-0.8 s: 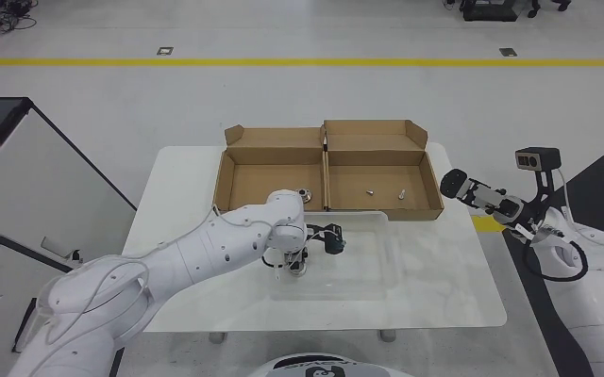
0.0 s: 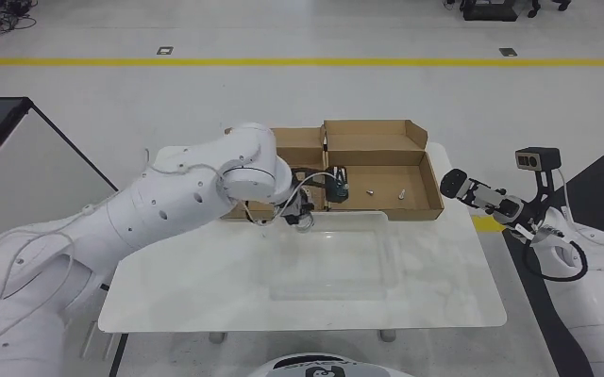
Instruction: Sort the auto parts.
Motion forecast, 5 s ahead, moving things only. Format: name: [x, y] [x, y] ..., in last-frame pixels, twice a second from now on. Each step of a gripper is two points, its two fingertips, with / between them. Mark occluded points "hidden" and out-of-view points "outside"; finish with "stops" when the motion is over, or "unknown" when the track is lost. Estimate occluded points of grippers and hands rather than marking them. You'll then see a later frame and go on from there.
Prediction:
silver metal ring: [304, 222] [304, 202] [270, 194] [198, 202] [204, 191] [156, 178] [89, 166] [165, 182] [191, 185] [217, 188] [244, 185]
robot's left gripper: [303, 213]/[303, 214] [305, 196]/[305, 197] [278, 180]/[278, 181] [222, 176]/[221, 178] [209, 164]/[209, 166] [157, 148]/[156, 150] [109, 137]/[107, 139] [179, 162]/[179, 163] [116, 160]/[114, 162] [189, 166]/[189, 167] [254, 169]/[254, 170]

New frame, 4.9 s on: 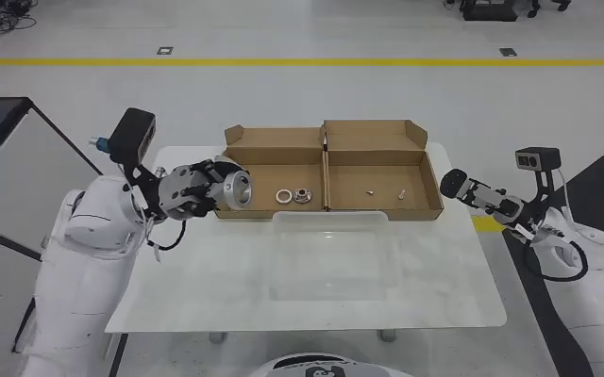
silver metal ring: [238, 190] [268, 164] [276, 160] [268, 171] [265, 182] [262, 189] stops
robot's left gripper: [248, 175]/[247, 176] [279, 141]/[279, 141] [273, 159]/[274, 159] [262, 168]/[263, 169] [260, 178]/[260, 179] [257, 186]/[258, 187] [256, 189]/[256, 189] [248, 178]/[261, 192] [241, 150]/[273, 178] [270, 127]/[294, 159] [245, 154]/[273, 202]

